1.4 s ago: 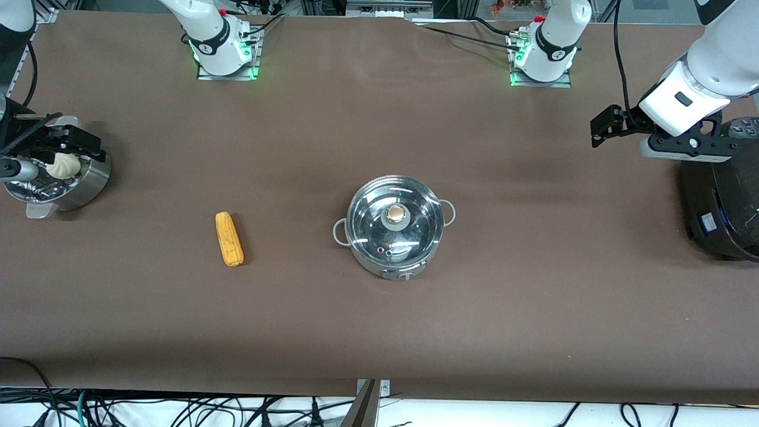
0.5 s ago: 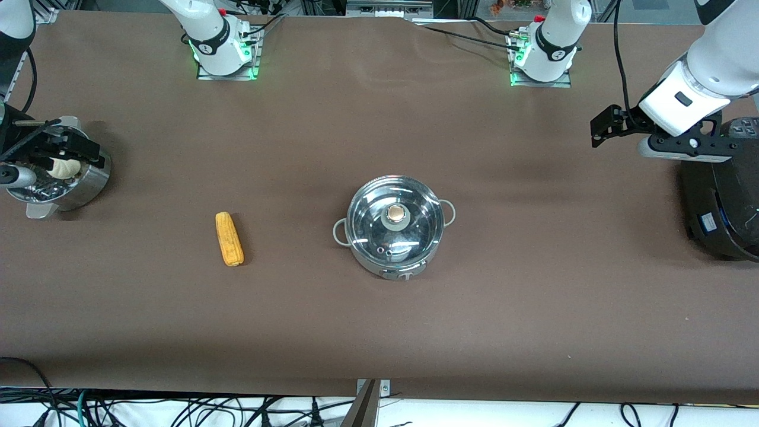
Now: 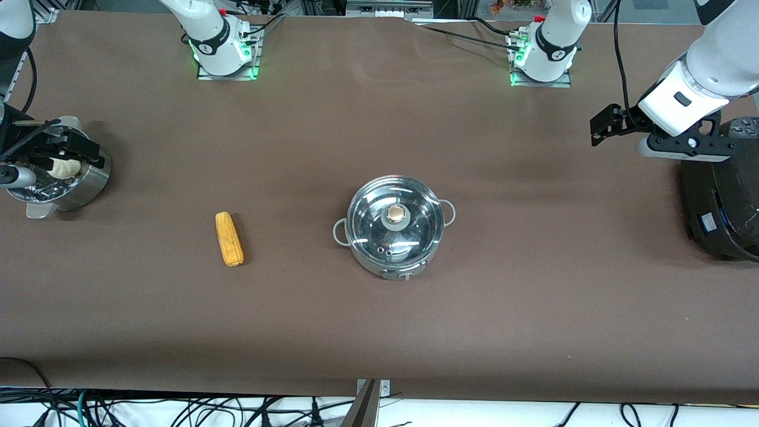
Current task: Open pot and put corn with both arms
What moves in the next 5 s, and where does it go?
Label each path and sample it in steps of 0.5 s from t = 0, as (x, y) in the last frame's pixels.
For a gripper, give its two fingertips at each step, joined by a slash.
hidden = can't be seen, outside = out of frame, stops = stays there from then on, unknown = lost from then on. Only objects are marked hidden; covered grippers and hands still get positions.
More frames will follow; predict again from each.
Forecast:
glass pot lid with knob: (395, 219) (395, 219) (395, 219) (395, 219) (395, 219) (395, 219) (395, 219) (395, 219) (399, 217) (431, 210) (500, 212)
robot's left gripper: (594, 141)/(641, 145) (593, 139)/(640, 142) (540, 142)/(584, 150) (430, 176)/(472, 177) (384, 207)/(421, 207) (375, 207)/(411, 210) (374, 213)/(409, 216) (382, 215)/(403, 217) (388, 210)/(407, 212) (411, 194)/(432, 195) (500, 200)/(523, 202)
robot's right gripper: (50, 164)/(98, 163) (50, 164)/(98, 163) (50, 164)/(98, 163) (63, 180)/(108, 178) (103, 222)/(145, 218) (178, 256)/(214, 247) (201, 269)/(233, 258) (210, 264)/(240, 252) (203, 269)/(234, 257) (207, 258)/(237, 246) (211, 246)/(227, 241)

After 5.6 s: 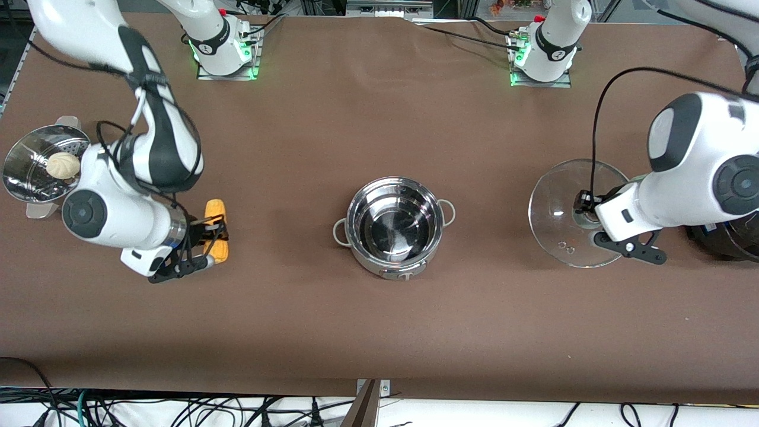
yellow corn cob: (216, 231) (302, 214) (370, 206) (387, 224) (388, 231) stops
glass pot lid with knob: (584, 213) (564, 224) (551, 232) stops
robot's left gripper: (578, 209)/(599, 216) (552, 224)/(569, 230) (549, 227)/(565, 233) (549, 227)/(566, 233) (552, 220)/(584, 232) (585, 188)/(625, 202) (596, 158)/(643, 169) (612, 156)/(661, 158) (611, 146)/(658, 146) (613, 145)/(660, 145) (619, 145)/(666, 145)
robot's right gripper: (209, 240)/(223, 236) (298, 210)/(313, 208) (365, 210)/(379, 208) (382, 220)/(394, 219) (375, 218)/(405, 216) (306, 222)/(346, 220) (189, 224)/(233, 228) (95, 204)/(139, 210) (51, 165)/(94, 175) (29, 146)/(77, 148) (39, 157)/(86, 158)

